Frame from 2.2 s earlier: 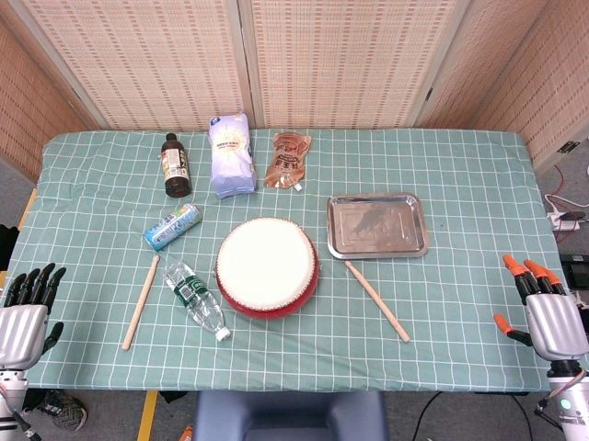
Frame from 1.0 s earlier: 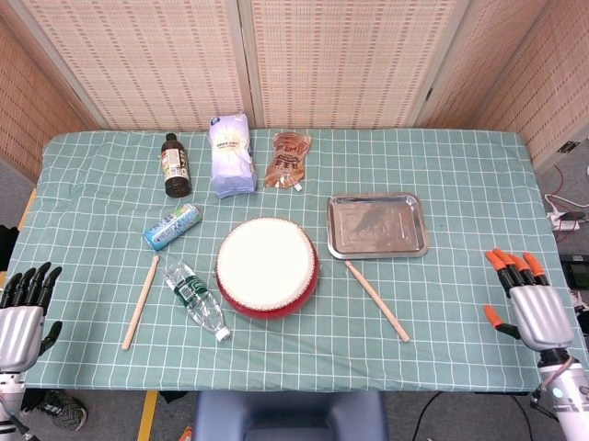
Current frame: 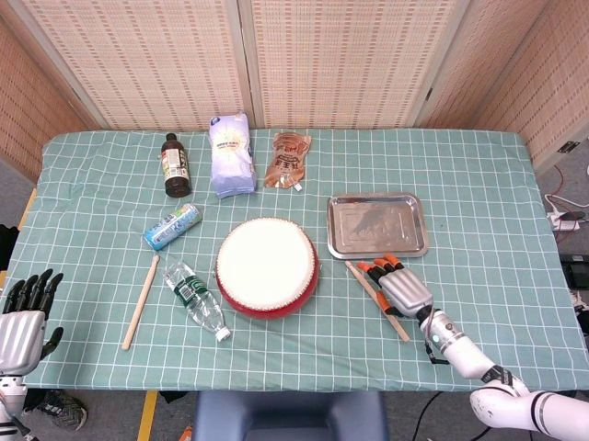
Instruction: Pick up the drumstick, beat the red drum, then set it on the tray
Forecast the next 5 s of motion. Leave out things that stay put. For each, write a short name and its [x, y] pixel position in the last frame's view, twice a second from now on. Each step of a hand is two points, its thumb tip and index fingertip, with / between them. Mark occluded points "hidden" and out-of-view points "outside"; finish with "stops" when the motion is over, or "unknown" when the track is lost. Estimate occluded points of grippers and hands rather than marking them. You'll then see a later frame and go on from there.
wooden drumstick: [377, 301] [376, 300] [373, 303] [372, 306] [374, 305] [374, 305] [374, 305] [370, 292] [373, 277] [370, 268] [372, 265]
right robot hand: [378, 293]/[359, 265] [372, 296]/[351, 269] [363, 309]/[340, 282] [360, 314]/[340, 285] [361, 311]/[348, 282] [357, 307]/[350, 293] [355, 306]/[349, 294] [354, 300]/[348, 293] [362, 281]/[356, 271] [374, 266]/[371, 254] [378, 260]/[373, 249]

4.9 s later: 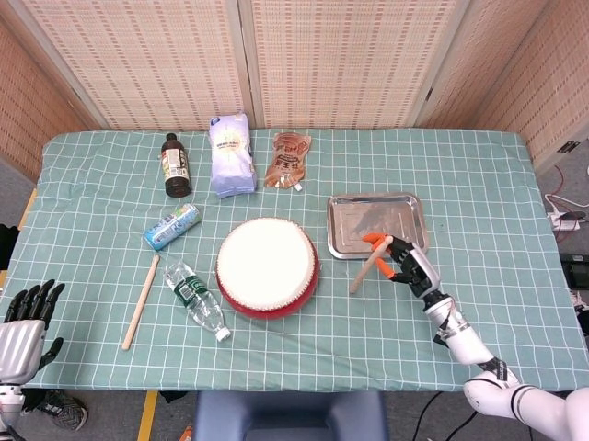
wooden drumstick: [371, 266] [377, 263] [383, 277] [376, 277] [367, 282] [369, 291] [368, 301] [358, 288] [358, 275] [357, 246] [338, 228]
right robot hand: [377, 260]/[374, 250] [379, 260]/[369, 245] [371, 273]/[359, 259] [351, 290]/[342, 274] [338, 309]/[341, 291] [336, 314]/[351, 303] [334, 308]/[355, 302] [339, 291]/[356, 297] [348, 282]/[367, 287] [354, 252]/[370, 256] [338, 236]/[352, 239]

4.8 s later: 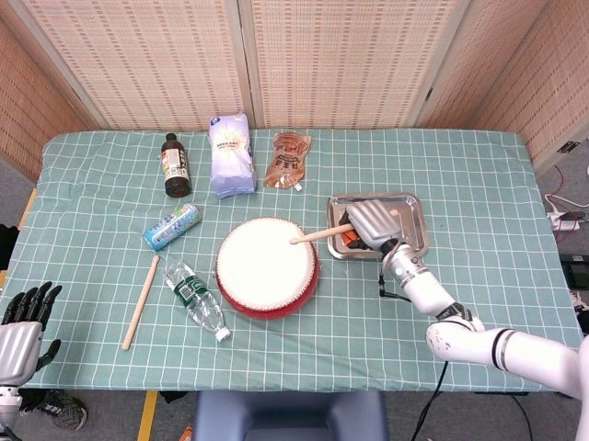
wooden drumstick: [344, 227] [329, 231] [325, 231] [319, 228] [318, 228] [317, 225] [322, 232] [317, 229] [319, 229] [319, 229] [323, 232]
right robot hand: [342, 235]/[357, 239] [331, 236]/[343, 239] [327, 237]/[340, 240] [321, 233]/[334, 239] [320, 232]/[334, 238] [318, 231]/[333, 236] [324, 236]/[337, 241] [318, 234]/[333, 239] [320, 233]/[334, 239] [319, 235]/[334, 240] [324, 237]/[338, 242]

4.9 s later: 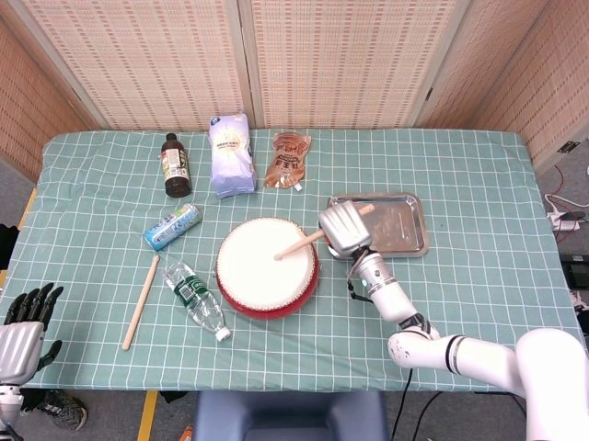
wooden drumstick: [324, 232] [319, 232] [320, 229] [322, 232] [318, 228] [321, 232] [321, 230] [320, 229] [322, 232] [359, 216] [375, 216]
right robot hand: [325, 237]/[339, 243] [320, 236]/[335, 242] [320, 232]/[335, 239] [322, 236]/[336, 242] [318, 233]/[333, 238] [322, 236]/[336, 241] [321, 234]/[335, 239] [320, 234]/[334, 239] [323, 235]/[336, 240] [356, 221]/[369, 226] [372, 222]/[383, 225]

